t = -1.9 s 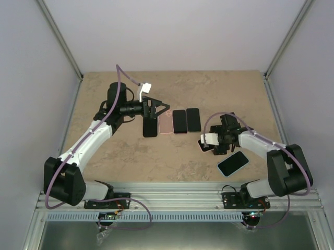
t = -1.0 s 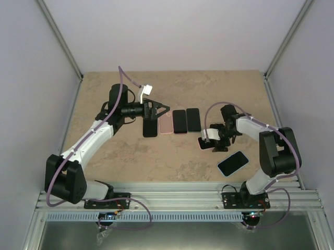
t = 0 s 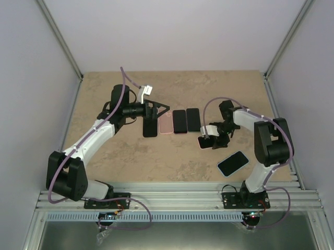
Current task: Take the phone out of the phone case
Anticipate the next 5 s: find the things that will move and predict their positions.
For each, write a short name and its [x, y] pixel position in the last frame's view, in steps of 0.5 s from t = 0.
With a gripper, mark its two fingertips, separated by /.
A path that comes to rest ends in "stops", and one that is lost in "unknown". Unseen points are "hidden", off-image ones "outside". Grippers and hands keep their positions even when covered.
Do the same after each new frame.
black smartphone: [212, 141] [211, 144] [200, 147] [193, 151] [191, 152] [189, 148] [177, 122] [164, 96] [175, 96] [179, 99] [181, 100]
pink phone case: [212, 141] [211, 144] [200, 147] [193, 151] [191, 152] [189, 148] [177, 122] [164, 96] [175, 96] [179, 99] [181, 100]
robot's left gripper: [160, 105]/[169, 108] [159, 112]/[168, 114] [164, 121]/[170, 122] [176, 138]/[179, 140] [183, 151]/[184, 153] [184, 150]/[185, 150] [171, 128]/[171, 129] [156, 105]/[156, 105] [167, 105]/[167, 106] [171, 109]/[171, 109] [170, 112]/[171, 114]
robot's right gripper: [214, 150]/[210, 135] [214, 151]/[209, 136] [205, 153]/[197, 138] [199, 158]/[189, 145] [198, 157]/[187, 143] [198, 156]/[187, 139] [191, 139]/[188, 116] [181, 112]/[187, 92] [180, 102]/[183, 98] [180, 101]/[181, 101] [184, 102]/[184, 102]

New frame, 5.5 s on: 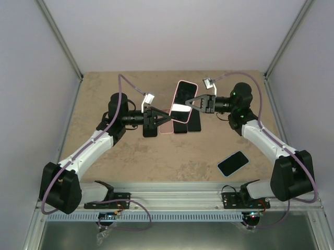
black smartphone: [184, 102] [184, 101] [183, 105] [183, 106] [183, 108] [184, 110] [182, 114] [180, 119] [179, 124] [178, 128] [177, 131]
pink phone case: [184, 102] [184, 101] [183, 105] [183, 106] [183, 108] [184, 110] [182, 114] [180, 119] [179, 124] [178, 128] [177, 131]
robot's left gripper: [169, 116]/[170, 118] [168, 114]/[168, 116] [166, 113]/[167, 114] [167, 117]/[167, 120] [170, 119]/[170, 123] [170, 121]/[170, 124] [170, 121]/[170, 124] [169, 123]/[168, 127] [162, 114]/[162, 117] [167, 112]/[167, 115] [167, 113]/[167, 114]
robot's right gripper: [186, 103]/[186, 103] [186, 102]/[186, 102] [186, 106]/[186, 105] [186, 107]/[185, 107] [185, 109]/[185, 108] [186, 111]/[186, 110] [186, 112]/[186, 111] [181, 115]/[181, 114] [182, 124]/[182, 123] [180, 129]/[180, 128] [180, 132]/[180, 131]

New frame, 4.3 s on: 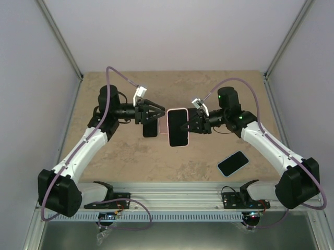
black smartphone: [178, 128] [177, 130] [178, 133] [179, 136] [180, 140] [178, 134] [178, 134] [177, 134] [178, 135] [179, 141] [180, 145]
pink phone case: [178, 128] [177, 130] [178, 133] [179, 136] [180, 140] [178, 134] [178, 134] [177, 134] [178, 135] [179, 141] [180, 145]
robot's left gripper: [164, 110]/[165, 113] [167, 112]/[167, 114] [167, 115]/[166, 116] [166, 117]/[166, 118] [163, 113]/[163, 114] [163, 111]/[163, 117] [165, 120]/[165, 127] [164, 119]/[165, 125] [166, 120]/[166, 121] [166, 128]/[166, 129] [165, 131]/[165, 131]
robot's right gripper: [181, 128]/[181, 127] [180, 131]/[179, 130] [181, 133]/[180, 132] [181, 135]/[181, 134] [184, 141]/[183, 139] [182, 135]/[181, 133] [181, 134]/[180, 133] [180, 135]/[180, 133] [181, 136]/[181, 134] [183, 143]/[182, 141] [183, 147]/[182, 145]

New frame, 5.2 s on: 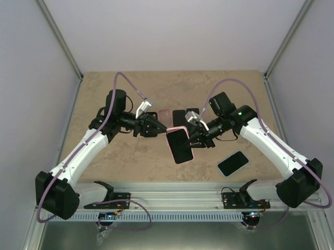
black smartphone: [180, 146] [175, 134] [176, 126] [176, 122] [177, 120] [179, 125] [181, 129] [182, 128] [185, 122] [189, 114] [189, 109]
pink phone case: [180, 145] [176, 134] [176, 126] [176, 122] [177, 120] [179, 125] [181, 129] [182, 128] [185, 122] [189, 114] [189, 109]
robot's left gripper: [167, 130]/[166, 130] [168, 117]/[169, 121] [167, 119]/[168, 124] [166, 120]/[167, 124] [169, 117]/[169, 118] [171, 120]/[171, 119] [173, 127]/[174, 127] [174, 125]/[174, 125] [173, 121]/[175, 120] [164, 110]/[165, 112] [174, 122]/[174, 124]
robot's right gripper: [183, 147]/[182, 145] [178, 134]/[178, 133] [179, 124]/[178, 123] [177, 120]/[177, 119] [177, 117]/[177, 116] [180, 112]/[180, 111] [183, 105]/[188, 99] [184, 121]/[185, 120] [187, 119]/[187, 118] [194, 107]/[193, 107] [196, 102]/[195, 102]

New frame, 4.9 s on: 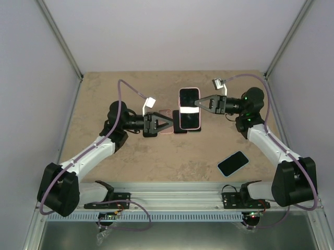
black smartphone: [189, 109] [188, 109] [186, 113] [185, 115] [184, 116] [184, 119] [184, 118] [185, 117] [183, 117] [183, 115] [183, 114]
pink phone case: [189, 109] [188, 109] [186, 113] [185, 115] [184, 116] [184, 119] [184, 118] [185, 117] [183, 117] [183, 115] [183, 114]
robot's left gripper: [173, 121]/[173, 124] [175, 121]/[175, 123] [176, 118]/[175, 120] [176, 117]/[176, 119] [173, 117]/[173, 119] [173, 117]/[171, 119] [175, 120]/[174, 121] [175, 118]/[175, 119] [176, 120]/[176, 120] [176, 117]/[176, 117] [177, 116]/[177, 115]
robot's right gripper: [195, 102]/[195, 102] [194, 102]/[194, 102] [192, 106]/[191, 106] [190, 109]/[190, 108] [190, 110]/[189, 110] [189, 113]/[188, 113] [189, 112]/[188, 112] [190, 111]/[189, 111] [186, 112]/[186, 112] [186, 108]/[186, 108] [187, 108]/[187, 108]

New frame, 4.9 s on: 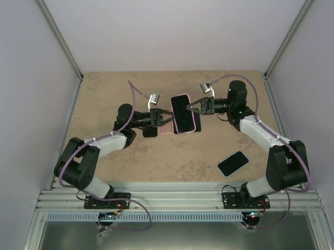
black smartphone: [183, 114] [184, 114] [185, 115] [182, 113] [178, 112] [174, 115] [172, 116] [170, 117] stops
pink phone case: [183, 114] [185, 114] [186, 115] [183, 113] [178, 113] [174, 115] [172, 116] [170, 117] stops
robot's left gripper: [177, 116]/[177, 115] [178, 115]/[178, 115] [179, 116]/[179, 116] [175, 113]/[175, 113] [171, 113]/[171, 112] [168, 115]/[169, 114] [166, 114]/[167, 113] [164, 115]/[165, 114] stops
robot's right gripper: [186, 108]/[186, 108] [188, 102]/[188, 103] [188, 94]/[194, 93] [190, 88]/[202, 83] [171, 102]/[184, 90] [164, 119]/[175, 105] [166, 119]/[177, 108] [166, 117]/[176, 109] [166, 117]/[177, 109] [164, 119]/[175, 110] [164, 119]/[175, 111]

